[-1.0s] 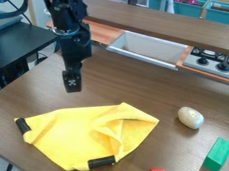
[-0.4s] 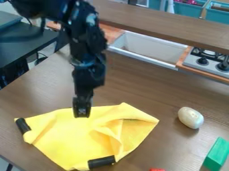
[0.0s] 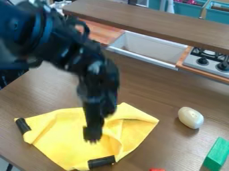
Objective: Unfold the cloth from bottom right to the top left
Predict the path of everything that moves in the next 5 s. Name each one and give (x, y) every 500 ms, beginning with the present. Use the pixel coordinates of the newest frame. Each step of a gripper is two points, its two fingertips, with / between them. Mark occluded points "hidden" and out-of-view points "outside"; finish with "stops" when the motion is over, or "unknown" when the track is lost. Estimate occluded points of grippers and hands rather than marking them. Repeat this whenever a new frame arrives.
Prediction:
yellow cloth: (87, 133) (87, 133) (87, 133) (87, 133) (87, 132) (88, 132) (87, 128) (86, 123) (85, 118) (84, 113) (84, 112)
black robot gripper: (93, 143)/(93, 134) (109, 166)/(106, 156) (114, 170)/(109, 165) (113, 170)/(108, 164) (113, 170)/(107, 162) (106, 146)/(97, 131) (96, 101)/(85, 96) (96, 89)/(87, 84) (97, 77)/(89, 72) (98, 65)/(91, 60) (99, 61)/(93, 57)

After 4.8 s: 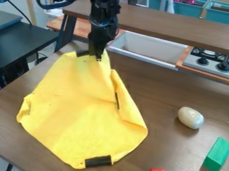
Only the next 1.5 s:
yellow cloth: (84, 111) (85, 112) (86, 115) (86, 115)
black robot gripper: (99, 60)/(93, 56) (99, 62)/(93, 59) (97, 68)/(92, 66) (94, 65)/(91, 62)

